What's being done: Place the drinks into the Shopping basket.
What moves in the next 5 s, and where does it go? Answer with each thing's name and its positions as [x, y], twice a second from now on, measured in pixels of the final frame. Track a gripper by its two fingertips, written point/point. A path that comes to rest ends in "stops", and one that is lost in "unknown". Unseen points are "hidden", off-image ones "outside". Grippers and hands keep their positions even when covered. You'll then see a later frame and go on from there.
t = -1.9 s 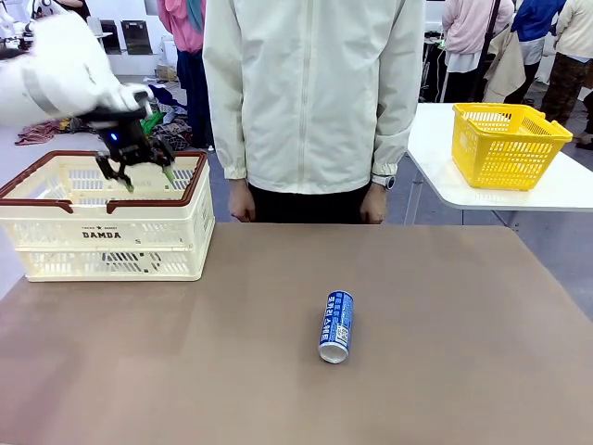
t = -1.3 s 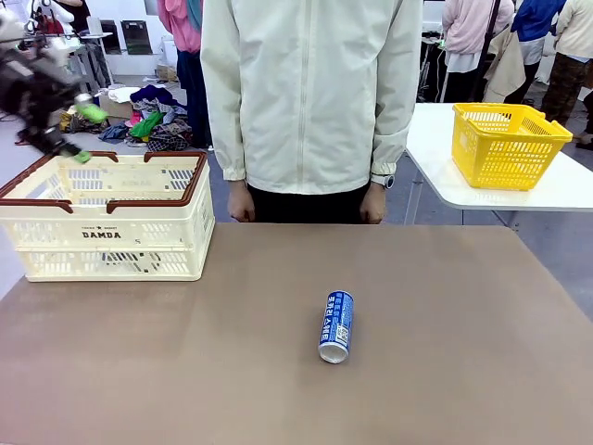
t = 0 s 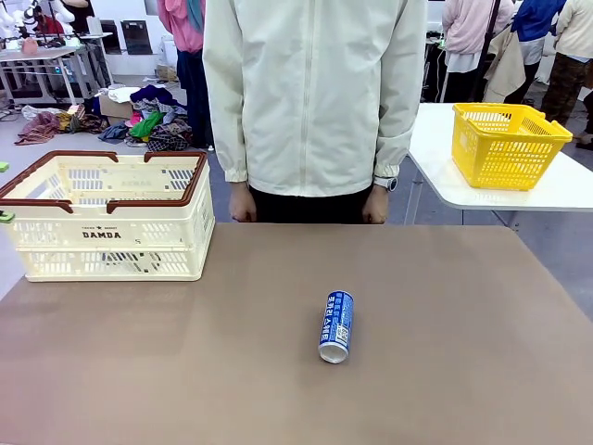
robot's left gripper: [6, 172]/[14, 217] [6, 172]/[14, 217] [6, 172]/[14, 217] [47, 150]/[48, 196] [248, 208]/[208, 232] [352, 276]/[307, 283] [353, 276]/[307, 284] [362, 301]/[312, 304] [361, 308]/[313, 304] [363, 315]/[315, 310] [355, 336]/[310, 329]

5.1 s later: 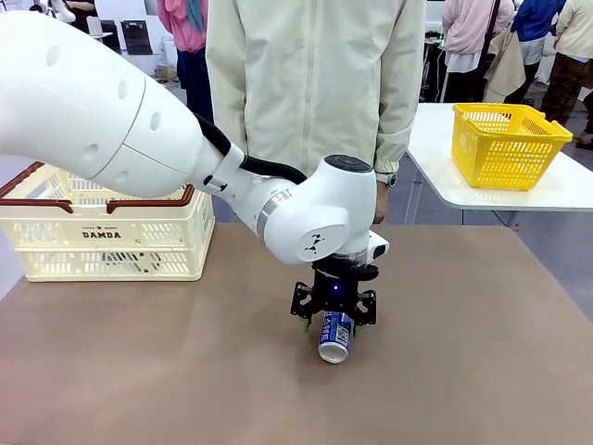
blue drink can: [336, 326] [336, 326] [335, 326] [326, 283] [294, 219] [282, 199] [229, 175] [117, 143] [120, 149] [131, 174] [142, 199]
robot's left gripper: [355, 337]/[310, 329] [353, 335]/[316, 329] [349, 336]/[323, 331] [347, 284]/[319, 279] [314, 226]/[285, 226] [320, 229]/[291, 228] [237, 151]/[212, 158] [137, 142]/[115, 152] [138, 150]/[117, 160] [150, 177]/[129, 184] [163, 202]/[142, 206]

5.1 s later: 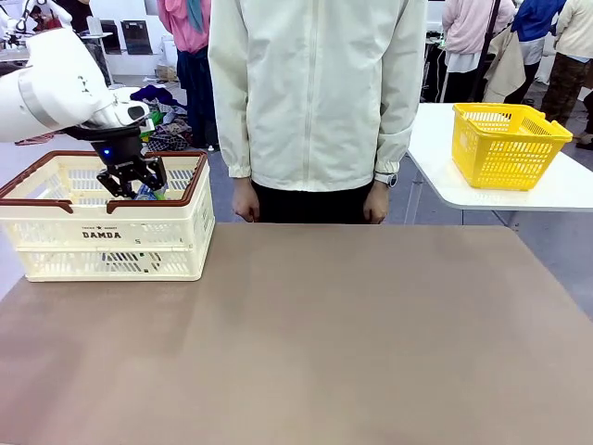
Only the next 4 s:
blue drink can: [145, 204] [147, 212] [153, 228] [159, 241] stops
robot's left gripper: [162, 204]/[142, 208] [163, 216]/[142, 219] [166, 219]/[142, 221] [172, 211]/[136, 215] [167, 185]/[132, 193] [105, 142]/[89, 169] outside/[16, 198] stops

